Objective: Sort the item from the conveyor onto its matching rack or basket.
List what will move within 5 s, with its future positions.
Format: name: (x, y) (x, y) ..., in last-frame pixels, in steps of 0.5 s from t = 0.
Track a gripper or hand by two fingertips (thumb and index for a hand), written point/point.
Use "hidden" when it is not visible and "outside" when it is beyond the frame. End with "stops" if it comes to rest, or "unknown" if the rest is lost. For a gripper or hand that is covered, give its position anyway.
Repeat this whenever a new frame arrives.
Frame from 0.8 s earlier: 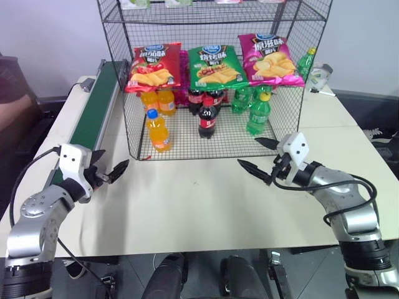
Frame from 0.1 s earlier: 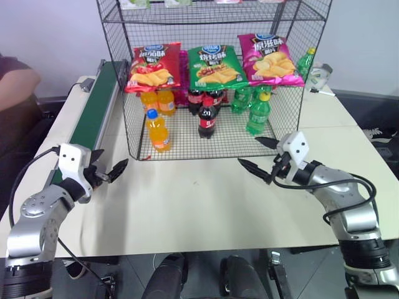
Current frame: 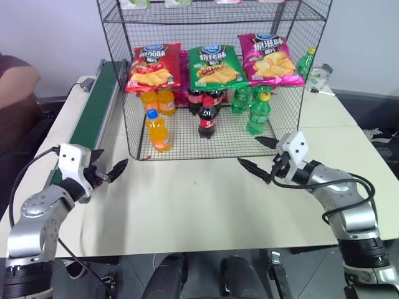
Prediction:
orange soda bottle with blue cap: (158, 131) (158, 131) (158, 131) (146, 127) (104, 96) (83, 66) (92, 72) (87, 83) (82, 96) (75, 109) (67, 125)
left gripper: (104, 149)/(128, 158) (103, 149)/(127, 157) (98, 148)/(123, 155) (91, 148)/(117, 154) (77, 147)/(105, 151) (59, 147)/(89, 148) (56, 146)/(87, 146) (59, 145)/(89, 144) (56, 142)/(86, 141) (49, 138)/(79, 137) (44, 134)/(76, 132)
right gripper: (237, 158)/(255, 138) (232, 158)/(249, 137) (229, 156)/(246, 135) (229, 155)/(245, 134) (227, 155)/(244, 134) (225, 154)/(242, 134) (212, 156)/(229, 134) (196, 156)/(215, 134) (188, 158)/(207, 136) (185, 160)/(204, 139) (184, 160)/(203, 140)
human hand: outside (87, 115)/(101, 118) (123, 113)/(137, 115) (128, 110)/(141, 105) (83, 79)/(97, 73) (65, 48)/(79, 46) (41, 58)/(51, 53) outside outside outside outside

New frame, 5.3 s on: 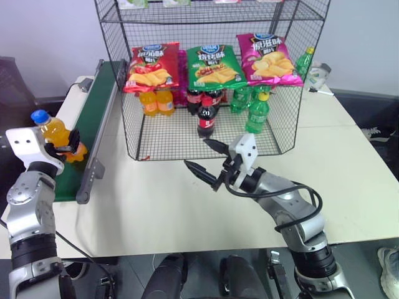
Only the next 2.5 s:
orange soda bottle with blue cap: (60, 137) (59, 141) (123, 123) (156, 130) (155, 132) (153, 132)
left gripper: (46, 131)/(77, 129) (44, 129)/(70, 127) (115, 112)/(140, 113) (146, 121)/(165, 120) (143, 119)/(167, 118) (134, 114)/(160, 113)
right gripper: (183, 160)/(203, 140) (184, 161)/(203, 140) (186, 160)/(206, 140) (206, 150)/(227, 131) (205, 157)/(225, 137) (204, 158)/(223, 137)

